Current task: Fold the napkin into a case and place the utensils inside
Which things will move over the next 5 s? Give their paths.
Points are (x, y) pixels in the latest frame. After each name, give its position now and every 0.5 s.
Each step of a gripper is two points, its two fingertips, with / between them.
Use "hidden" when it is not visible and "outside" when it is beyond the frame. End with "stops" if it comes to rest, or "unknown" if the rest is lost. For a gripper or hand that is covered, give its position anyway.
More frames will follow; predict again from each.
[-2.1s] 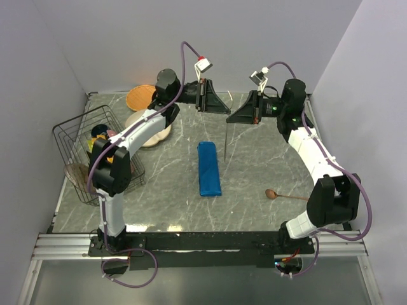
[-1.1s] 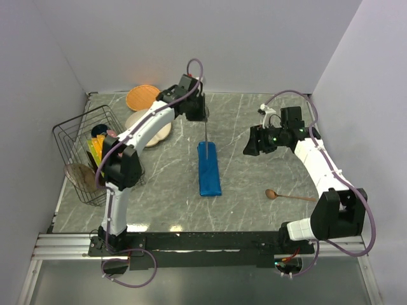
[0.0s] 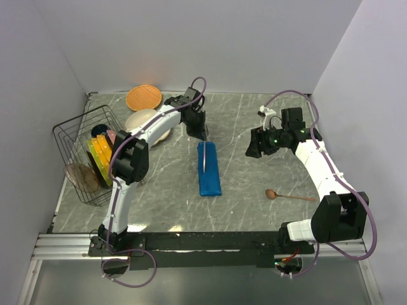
blue folded napkin: (209, 169) (208, 172) (206, 177) (205, 181) (204, 182) (203, 182) (203, 180) stops
silver fork: (205, 149) (204, 152) (202, 158) (200, 163) (200, 165) (200, 165) (199, 165) (197, 172) stops
robot's left gripper: (206, 139)/(206, 139) (204, 145)/(204, 145) (202, 152)/(202, 152) (201, 158)/(201, 158) (200, 160)/(200, 160) (199, 160)/(199, 160) (200, 160)/(200, 160) (197, 168)/(197, 168) (195, 170)/(197, 170) (192, 157)/(203, 154) (183, 114)/(195, 111)
robot's right gripper: (246, 154)/(257, 150) (246, 155)/(257, 151) (246, 155)/(257, 151) (228, 182)/(229, 178) (202, 210)/(202, 209) (204, 219)/(204, 219) (199, 211)/(199, 211) (199, 209)/(199, 209) (198, 208)/(198, 208) (204, 214)/(202, 209) (249, 183)/(252, 167)

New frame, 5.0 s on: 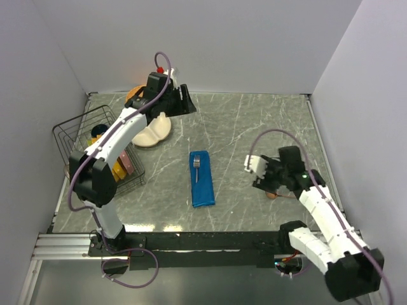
copper spoon: (287, 196) (287, 196) (288, 196) (271, 171) (240, 143) (212, 146) (204, 143) (203, 146) (202, 148) (201, 152) (202, 160)
robot's left gripper: (183, 112)/(195, 110) (186, 110)/(197, 109) (179, 110)/(190, 109) (172, 110)/(186, 110) (193, 183)/(193, 183) (195, 214)/(195, 214) (201, 212)/(201, 212) (203, 215)/(203, 215) (207, 211)/(207, 211) (208, 209)/(208, 209) (210, 206)/(210, 206)
robot's right gripper: (261, 184)/(265, 169) (285, 202)/(287, 192) (286, 197)/(286, 195) (278, 175)/(278, 175) (236, 141)/(236, 141) (210, 142)/(210, 142) (204, 142)/(204, 142) (203, 144)/(203, 144) (201, 146)/(201, 146) (202, 151)/(202, 151) (203, 159)/(203, 159)

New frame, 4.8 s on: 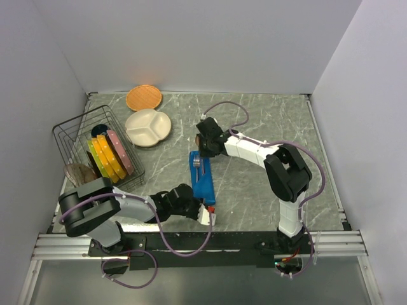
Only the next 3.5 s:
copper spoon: (201, 157) (203, 165) (204, 170) stops
robot's left gripper: (209, 207)/(209, 207) (211, 205)/(211, 205) (212, 204)/(212, 204) (212, 204)/(212, 204) (212, 204)/(212, 204) (212, 198)/(211, 205) (203, 134)/(211, 155) (152, 110)/(168, 111)
robot's right gripper: (202, 156)/(202, 156) (204, 164)/(204, 164) (205, 170)/(205, 170) (205, 171)/(205, 171) (203, 172)/(207, 172) (195, 146)/(207, 146) (230, 115)/(248, 117) (263, 141)/(282, 143)

